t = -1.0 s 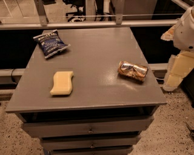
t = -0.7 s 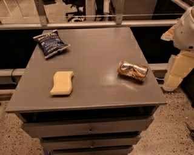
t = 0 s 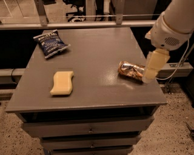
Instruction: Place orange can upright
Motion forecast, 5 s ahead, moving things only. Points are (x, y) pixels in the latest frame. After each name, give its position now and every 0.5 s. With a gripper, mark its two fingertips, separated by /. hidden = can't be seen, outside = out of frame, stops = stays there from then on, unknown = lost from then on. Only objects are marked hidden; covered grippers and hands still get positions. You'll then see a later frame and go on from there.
orange soda can: (133, 71) (133, 71) (133, 71) (133, 71) (133, 71) (133, 68) (133, 60) (131, 53) (129, 52) (128, 52) (127, 54)
robot gripper: (146, 81)/(146, 36) (132, 82)/(136, 44) (124, 84)/(130, 51) (123, 80)/(128, 57) (122, 77)/(127, 63) (122, 73)/(126, 60) (122, 64)/(126, 51) (121, 55)/(125, 43) (120, 52)/(124, 39) (121, 51)/(125, 38) (121, 53)/(125, 40)

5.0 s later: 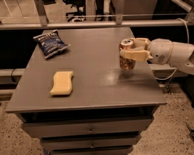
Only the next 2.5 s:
orange soda can: (127, 54) (126, 57) (125, 61) (125, 63) stops
robot gripper: (121, 53)/(125, 40) (121, 56)/(125, 43) (121, 60)/(125, 47) (121, 63)/(125, 49) (124, 71)/(128, 47) (128, 78)/(132, 45)

